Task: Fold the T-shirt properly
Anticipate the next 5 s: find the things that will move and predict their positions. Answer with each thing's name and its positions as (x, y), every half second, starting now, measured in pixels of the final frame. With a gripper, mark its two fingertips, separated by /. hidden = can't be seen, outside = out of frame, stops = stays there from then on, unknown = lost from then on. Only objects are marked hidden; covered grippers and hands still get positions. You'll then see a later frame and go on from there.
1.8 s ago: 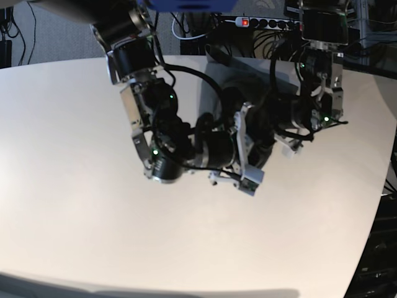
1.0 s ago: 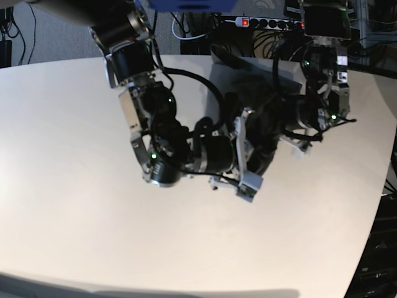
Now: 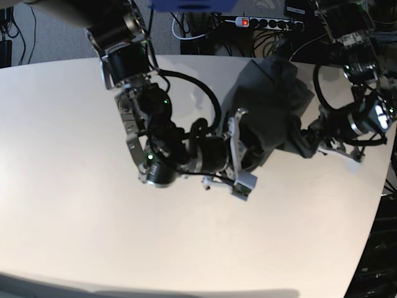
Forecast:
dark grey T-shirt: (264, 108) (266, 105) (268, 104) (270, 104) (272, 104) (273, 104) (274, 104) (271, 107) (264, 116) (258, 125) (251, 135)
robot's left gripper: (300, 149)/(300, 149) (326, 151)/(326, 152) (341, 145)/(341, 145) (340, 142)/(340, 143) (340, 142)/(339, 143) (329, 139)/(328, 140) (298, 129)/(298, 130) (291, 119)/(290, 119) (282, 122)/(281, 122) (272, 131)/(272, 131) (257, 150)/(256, 150)
robot's right gripper: (264, 145)/(263, 147) (270, 139)/(269, 141) (298, 111)/(297, 113) (315, 109)/(314, 111) (319, 105)/(313, 122) (290, 113)/(290, 114) (279, 109)/(279, 110) (273, 114)/(273, 114) (267, 112)/(267, 112) (247, 120)/(247, 120) (226, 134)/(226, 135)

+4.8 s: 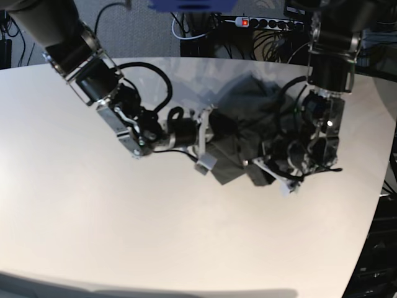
dark grey T-shirt: (254, 130) (246, 141) (239, 153) (233, 162) (234, 162) (235, 162) (235, 163) (235, 163) (234, 164) (232, 167) (228, 167)
robot's left gripper: (262, 144)/(261, 144) (255, 155)/(254, 155) (248, 162)/(247, 162) (233, 172)/(232, 172) (229, 176)/(229, 176) (236, 183)/(235, 183) (264, 206)/(263, 207) (278, 173)/(277, 173) (276, 169)/(275, 169) (271, 190)/(270, 191) (267, 196)/(266, 196)
robot's right gripper: (234, 128)/(233, 129) (219, 144)/(219, 144) (218, 143)/(218, 144) (214, 145)/(213, 145) (207, 146)/(206, 147) (210, 144)/(210, 144) (211, 143)/(211, 143) (211, 143)/(211, 143) (213, 142)/(213, 142) (214, 140)/(214, 140) (209, 142)/(208, 142)

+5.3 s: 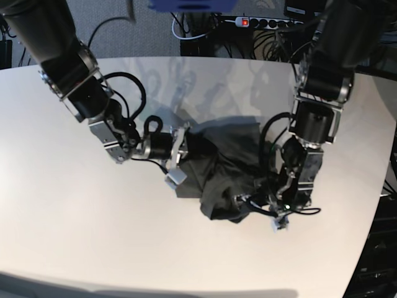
dark grey T-shirt: (224, 168) (209, 174) (202, 169) (194, 163) (186, 157) (177, 151) (177, 151) (177, 151) (177, 151) (176, 151) (176, 155)
robot's left gripper: (262, 192)/(261, 192) (252, 197)/(251, 198) (253, 201)/(252, 201) (246, 202)/(245, 202) (239, 201)/(238, 201) (238, 200)/(238, 201) (240, 197)/(239, 197) (238, 209)/(237, 209) (248, 174)/(247, 175) (235, 169)/(235, 169) (229, 186)/(228, 186)
robot's right gripper: (200, 142)/(200, 142) (179, 151)/(179, 151) (176, 149)/(176, 149) (173, 139)/(173, 139) (170, 132)/(170, 132) (147, 133)/(147, 134) (152, 140)/(152, 140) (137, 152)/(137, 152) (114, 152)/(114, 152) (111, 147)/(111, 148) (120, 140)/(120, 140)

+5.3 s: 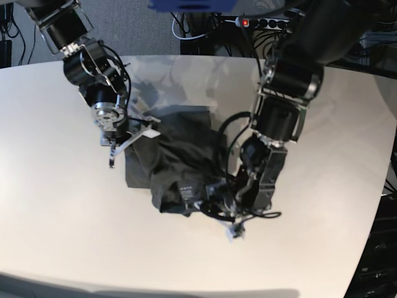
robot's left gripper: (213, 200)/(212, 201) (215, 207)/(214, 207) (209, 235)/(208, 235) (253, 197)/(252, 197) (283, 142)/(282, 142) (287, 97)/(286, 97) (287, 81)/(286, 81) (286, 53)/(285, 53) (295, 28)/(294, 28) (290, 18)/(289, 18) (289, 14)/(288, 14)
robot's right gripper: (125, 135)/(124, 135) (128, 124)/(128, 125) (124, 129)/(124, 129) (90, 130)/(90, 131) (72, 91)/(72, 91) (67, 57)/(66, 57) (60, 31)/(60, 32) (59, 11)/(59, 12) outside outside outside

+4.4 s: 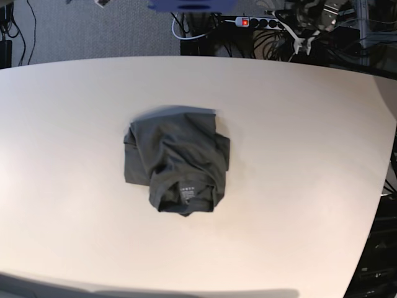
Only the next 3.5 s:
robot's left gripper: (291, 21)/(290, 21) (289, 15)/(289, 15) (278, 12)/(278, 12) (269, 18)/(268, 18) (264, 19)/(263, 19) (254, 20)/(253, 20) (253, 23)/(252, 23) (249, 28)/(248, 28)
robot's right gripper: outside outside (129, 8)/(128, 8) (120, 13)/(119, 13) (111, 20)/(110, 20) (108, 16)/(108, 16) (111, 28)/(111, 28) (118, 28)/(117, 28)

